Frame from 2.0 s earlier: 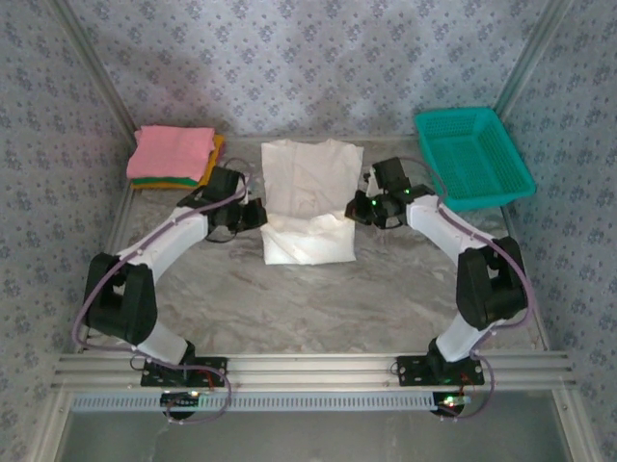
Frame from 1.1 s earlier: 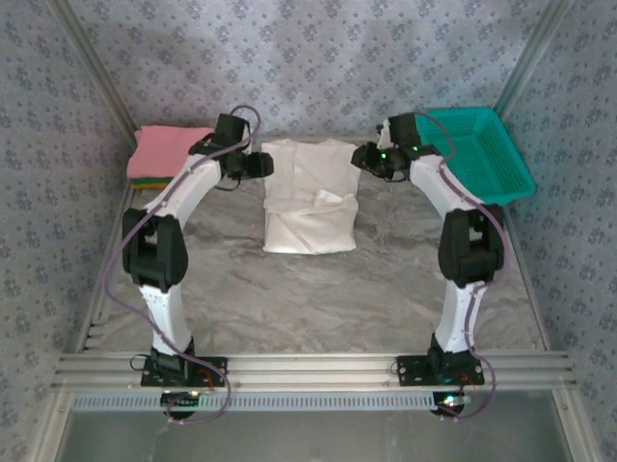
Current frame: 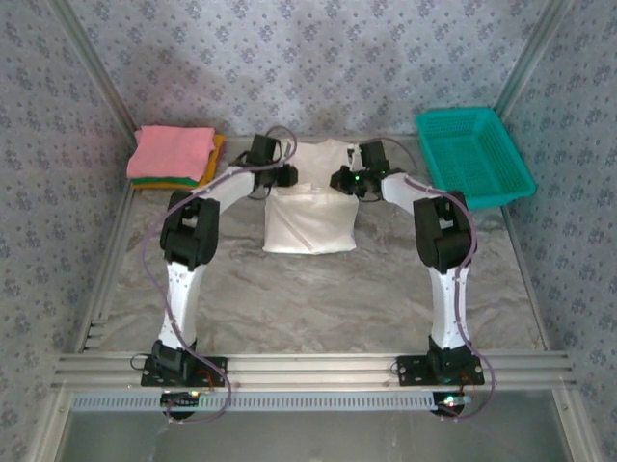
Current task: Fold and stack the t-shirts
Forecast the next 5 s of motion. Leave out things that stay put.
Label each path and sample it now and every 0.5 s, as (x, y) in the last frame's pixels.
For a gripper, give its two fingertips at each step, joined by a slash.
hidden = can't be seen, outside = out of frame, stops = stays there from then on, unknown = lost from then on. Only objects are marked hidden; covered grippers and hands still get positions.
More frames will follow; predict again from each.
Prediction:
white t-shirt: (311, 196) (311, 196) (311, 196) (311, 196) (310, 197) (309, 201) (310, 198) (311, 194) (311, 198) (309, 208) (307, 213)
robot's left gripper: (288, 177)/(295, 177) (262, 208)/(276, 206) (266, 227)/(277, 225) (271, 233)/(271, 233) (263, 248)/(263, 248) (253, 244)/(266, 241) (276, 208)/(284, 206) (275, 185)/(286, 183) (297, 220)/(306, 219) (296, 243)/(305, 242) (264, 251)/(281, 246)
robot's right gripper: (331, 184)/(331, 184) (336, 207)/(346, 212) (346, 231)/(358, 236) (346, 238)/(346, 239) (356, 239)/(357, 239) (358, 241)/(367, 245) (325, 197)/(326, 197) (332, 192)/(332, 192) (310, 217)/(311, 217) (323, 245)/(323, 246) (338, 241)/(350, 247)

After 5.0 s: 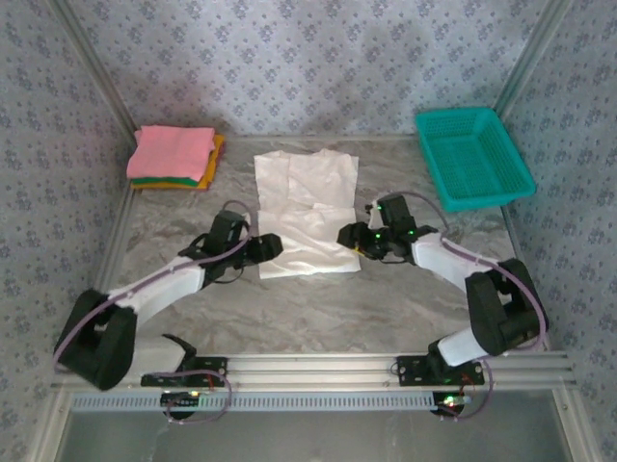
white t-shirt: (307, 213) (307, 213) (307, 213) (307, 213) (307, 213) (308, 217) (312, 230) (315, 215) (316, 208) (317, 203) (318, 201)
robot's left gripper: (263, 252)/(280, 246) (249, 284)/(265, 274) (251, 282)/(267, 273) (262, 272)/(278, 264) (264, 272)/(275, 266) (270, 263)/(270, 263) (273, 295)/(273, 295) (279, 212)/(279, 212) (274, 173)/(284, 170) (288, 156)/(295, 155) (283, 204)/(289, 201)
robot's right gripper: (338, 241)/(351, 247) (349, 262)/(362, 270) (344, 260)/(352, 266) (342, 258)/(350, 264) (342, 258)/(350, 264) (346, 258)/(346, 258) (351, 297)/(351, 297) (358, 220)/(358, 220) (353, 165)/(358, 168) (359, 160)/(359, 160) (343, 197)/(343, 197)

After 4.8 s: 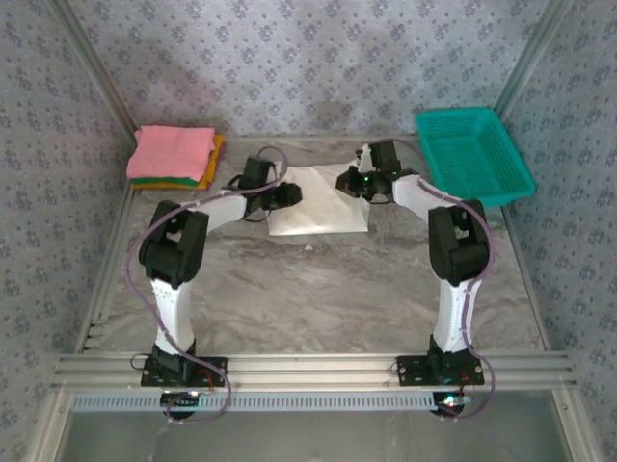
white t-shirt: (318, 200) (319, 201) (320, 202) (322, 203) (317, 201) (270, 164) (223, 134) (192, 116) (177, 147) stops
robot's left gripper: (294, 198)/(301, 195) (277, 205)/(287, 201) (258, 214)/(279, 201) (278, 210)/(298, 199) (289, 199)/(290, 199) (245, 148)/(246, 148) (211, 119)/(212, 119) (176, 105)/(178, 105) (111, 130)/(143, 127) (107, 160)/(145, 148) (156, 248)/(189, 238)
robot's right gripper: (337, 186)/(337, 186) (342, 194)/(343, 195) (345, 179)/(345, 180) (345, 184)/(345, 184) (343, 183)/(344, 184) (350, 145)/(363, 152) (353, 184)/(366, 193) (348, 194)/(361, 202) (347, 194)/(362, 203) (365, 191)/(396, 196) (418, 216)/(452, 223)

